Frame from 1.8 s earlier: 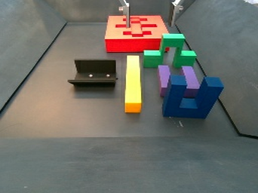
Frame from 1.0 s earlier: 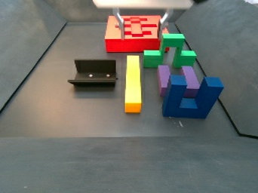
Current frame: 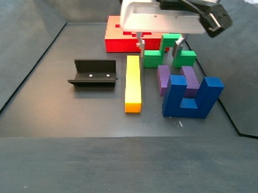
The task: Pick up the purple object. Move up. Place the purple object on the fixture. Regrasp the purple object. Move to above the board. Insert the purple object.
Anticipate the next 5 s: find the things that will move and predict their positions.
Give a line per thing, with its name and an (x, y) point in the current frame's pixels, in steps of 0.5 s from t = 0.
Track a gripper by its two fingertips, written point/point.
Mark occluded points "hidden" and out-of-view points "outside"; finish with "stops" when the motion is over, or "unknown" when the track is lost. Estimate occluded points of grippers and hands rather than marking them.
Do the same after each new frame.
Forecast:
purple U-shaped block: (178, 81) (178, 81) (178, 81) (178, 81) (177, 81) (178, 81) (178, 80) (178, 77) (180, 73) (184, 62) (171, 53)
gripper: (142, 55)/(171, 56) (145, 60)/(174, 61) (146, 65)/(174, 65) (146, 69)/(173, 70) (147, 71)/(173, 72) (155, 73)/(167, 73) (155, 71)/(167, 71) (156, 69)/(168, 69) (156, 60)/(169, 60) (158, 54)/(171, 54) (145, 45)/(159, 45)

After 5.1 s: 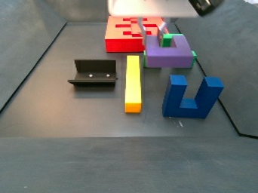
purple U-shaped block: (168, 51) (153, 39) (140, 39) (129, 39) (120, 41) (110, 47) (101, 53) (94, 58) (89, 60) (90, 61) (92, 61)
gripper: (143, 43)/(156, 43) (128, 32)/(142, 32) (118, 28)/(132, 29) (108, 27)/(122, 27) (99, 25)/(113, 26) (89, 33)/(102, 34) (81, 40)/(95, 41) (74, 44)/(87, 45) (69, 47)/(82, 48) (70, 48)/(83, 50) (73, 50)/(86, 51)

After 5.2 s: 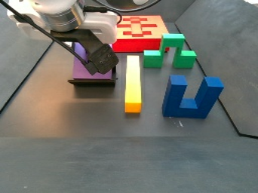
gripper: (74, 50)/(87, 51) (63, 49)/(92, 52) (63, 49)/(92, 51) (62, 51)/(91, 53) (62, 54)/(92, 54) (59, 54)/(88, 54) (54, 51)/(84, 52) (56, 46)/(85, 46) (59, 47)/(86, 46) (59, 47)/(88, 48) (60, 48)/(90, 49)

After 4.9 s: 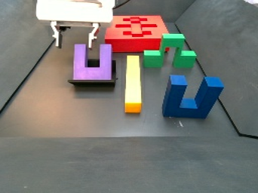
purple U-shaped block: (93, 63) (93, 63) (92, 63) (92, 63) (92, 63) (92, 63) (85, 37) hidden hidden hidden hidden
gripper: (59, 47)/(89, 48) (64, 52)/(93, 53) (70, 53)/(88, 53) (73, 53)/(86, 53) (73, 53)/(86, 53) (73, 53)/(86, 53) (60, 11)/(76, 11) outside outside outside outside

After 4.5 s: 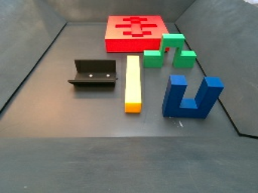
purple U-shaped block: hidden hidden hidden hidden hidden (135, 1) (136, 2) (137, 4) (136, 5) (136, 6) (136, 7)

